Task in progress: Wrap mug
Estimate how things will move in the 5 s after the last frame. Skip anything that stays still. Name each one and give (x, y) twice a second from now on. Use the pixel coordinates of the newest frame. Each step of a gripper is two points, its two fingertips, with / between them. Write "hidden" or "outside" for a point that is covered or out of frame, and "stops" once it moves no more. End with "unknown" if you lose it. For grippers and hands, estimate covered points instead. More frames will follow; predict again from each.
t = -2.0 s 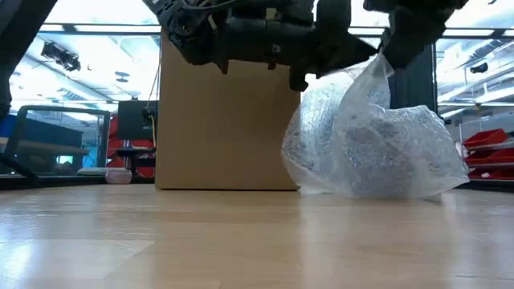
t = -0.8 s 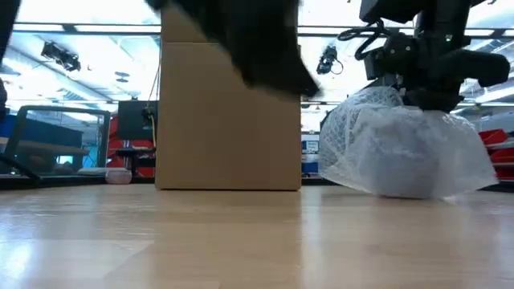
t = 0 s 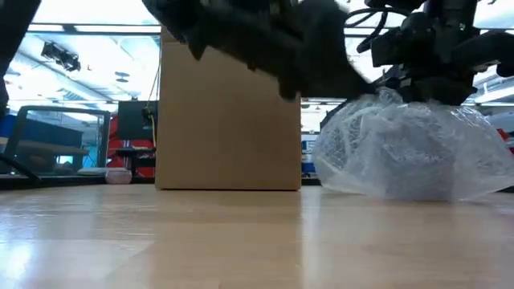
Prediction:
dark mug: (417, 155) (422, 153) (438, 151) (444, 150) (450, 151) (454, 150) (458, 150) (462, 149) (463, 149) (464, 149) (469, 149)
bubble wrap sheet: (412, 149) (416, 147) (422, 140) (426, 133) (426, 127) (426, 132) (425, 137) (425, 139) (426, 139) (427, 138) (431, 137)
left gripper: (381, 96)/(374, 92) (382, 95)/(377, 92) (402, 71)/(399, 66) (398, 82)/(394, 81) (411, 50)/(407, 47) (396, 62)/(392, 60) (380, 75)/(377, 73) (363, 74)/(359, 73) (343, 54)/(337, 54) (323, 33)/(316, 35) (338, 39)/(331, 40)
right gripper: (424, 151)/(418, 149) (439, 140)/(428, 137) (470, 116)/(443, 108) (464, 63)/(451, 59) outside outside outside (456, 130)/(443, 125) (461, 123)/(448, 118) (467, 116)/(452, 110) (477, 110)/(461, 103)

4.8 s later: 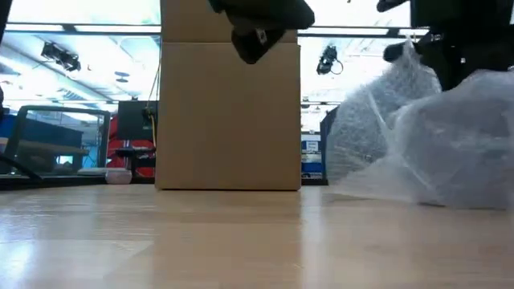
dark mug: (465, 149) (474, 149) (479, 148) (479, 148) (477, 148) (479, 147) (477, 147) (477, 147) (476, 147) (474, 148) (370, 153)
bubble wrap sheet: (428, 138) (435, 136) (434, 126) (432, 122) (428, 128) (430, 129) (432, 127) (433, 119) (435, 126) (441, 140) (359, 152)
left gripper: (312, 21)/(303, 23) (378, 66)/(373, 64) (403, 51)/(398, 44) (421, 8)/(417, 6) outside (407, 70)/(403, 67) (428, 71)/(423, 69) (436, 51)/(432, 49) (384, 22)/(380, 20) outside outside
right gripper: (470, 112)/(455, 106) (487, 106)/(471, 100) (467, 84)/(455, 79) (474, 72)/(460, 67) (464, 92)/(451, 87) (469, 87)/(456, 82) (490, 59)/(468, 58) (501, 34)/(482, 27) (472, 81)/(458, 74) (453, 125)/(442, 120) (375, 142)/(367, 139)

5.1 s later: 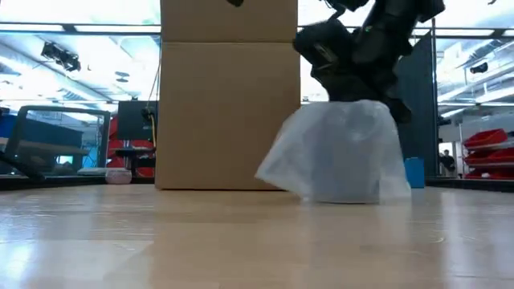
dark mug: (344, 154) (341, 154) (341, 153) (341, 153) (331, 153) (314, 153) (314, 153) (314, 153) (311, 152) (308, 151) (304, 151)
bubble wrap sheet: (338, 154) (334, 151) (332, 149) (332, 149) (323, 147) (308, 145) (308, 146) (308, 147) (313, 144) (318, 142) (322, 140)
left gripper: outside outside (311, 10)/(304, 12) (332, 47)/(325, 49) (323, 82)/(317, 82) (283, 99)/(278, 98) (304, 95)/(298, 95) (326, 92)/(319, 92) (313, 100)/(306, 100) (300, 108)/(293, 108) (288, 116)/(279, 116)
right gripper: (356, 144)/(349, 142) (335, 115)/(327, 111) (345, 68)/(339, 64) (384, 41)/(379, 38) (408, 54)/(402, 51) (417, 79)/(410, 75) (397, 98)/(384, 89) (377, 117)/(358, 103) (390, 116)/(375, 105) (402, 115)/(391, 107) (414, 113)/(408, 109)

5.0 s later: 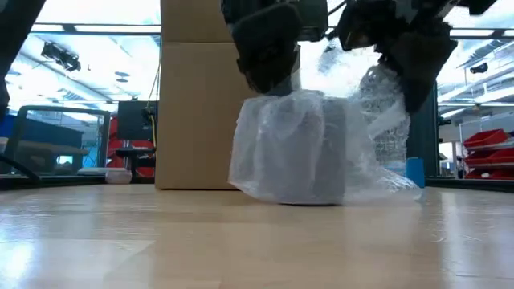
dark mug: (304, 151) (300, 150) (296, 150) (293, 149) (292, 151) (293, 153) (295, 153) (296, 153) (308, 151) (327, 149) (344, 156)
bubble wrap sheet: (322, 140) (321, 138) (319, 135) (317, 133) (319, 137) (328, 139) (327, 139) (327, 140) (334, 139) (347, 139) (369, 153)
left gripper: (288, 116)/(279, 116) (285, 123)/(278, 123) (283, 129)/(276, 129) (281, 132)/(275, 132) (287, 140)/(281, 140) (286, 133)/(280, 133) (269, 103)/(263, 103) (252, 74)/(247, 73) (267, 93)/(262, 93) (304, 144)/(298, 146) (316, 141)/(311, 143)
right gripper: (414, 113)/(408, 109) (407, 101)/(398, 97) (400, 90)/(388, 84) (373, 88)/(368, 83) (354, 90)/(349, 83) (331, 75)/(327, 68) (322, 76)/(318, 69) (313, 77)/(309, 71) (314, 86)/(308, 80) (321, 100)/(313, 96) (346, 139)/(339, 136)

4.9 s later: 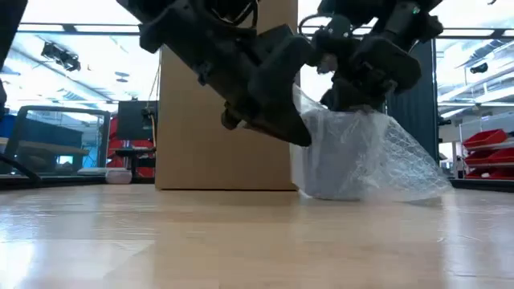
dark mug: (338, 156) (369, 156) (376, 156) (380, 156) (384, 156) (389, 156) (391, 156) (385, 156) (381, 156) (378, 156) (375, 156)
bubble wrap sheet: (362, 153) (397, 154) (404, 154) (408, 154) (412, 154) (415, 154) (416, 154) (410, 153) (405, 154) (399, 155) (393, 155)
left gripper: (311, 143)/(306, 144) (337, 135)/(333, 137) (340, 139)/(335, 141) (339, 143)/(334, 146) (337, 146)/(333, 149) (337, 147)/(333, 149) (336, 147)/(331, 150) (335, 147)/(331, 150) (335, 148)/(330, 151) (333, 150)/(329, 154) (333, 151)/(328, 155)
right gripper: (341, 135)/(334, 132) (366, 154)/(360, 153) (373, 123)/(367, 121) (380, 141)/(374, 139) (390, 153)/(383, 152) (405, 140)/(398, 138) (406, 141)/(398, 139) (396, 129)/(389, 127) (398, 125)/(391, 124) (391, 144)/(384, 143) (372, 136)/(366, 134)

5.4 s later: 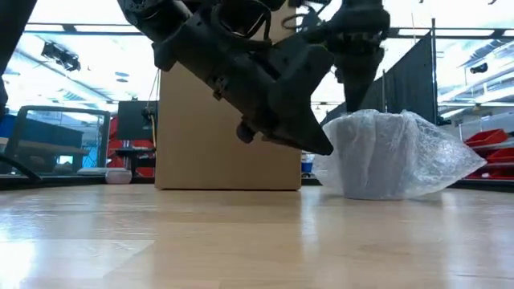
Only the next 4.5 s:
dark mug: (374, 156) (369, 156) (373, 156) (377, 156) (381, 156) (384, 156) (386, 156) (389, 156) (392, 156) (398, 156)
bubble wrap sheet: (392, 155) (386, 154) (391, 155) (395, 155) (401, 155) (407, 155) (412, 155) (416, 154) (417, 154) (423, 153)
left gripper: (333, 150)/(328, 154) (333, 153)/(328, 156) (333, 152)/(328, 155) (333, 151)/(328, 154) (323, 157)/(318, 160) (313, 164)/(307, 166) (308, 164)/(302, 166) (303, 164)/(298, 167) stops
right gripper: (353, 115)/(349, 112) (354, 165)/(348, 164) (365, 156)/(359, 155) (376, 147)/(369, 145) (383, 135)/(377, 133) (391, 123)/(385, 121) (391, 122)/(385, 120) (391, 121)/(384, 119) (393, 142)/(386, 140) (394, 118)/(388, 116)

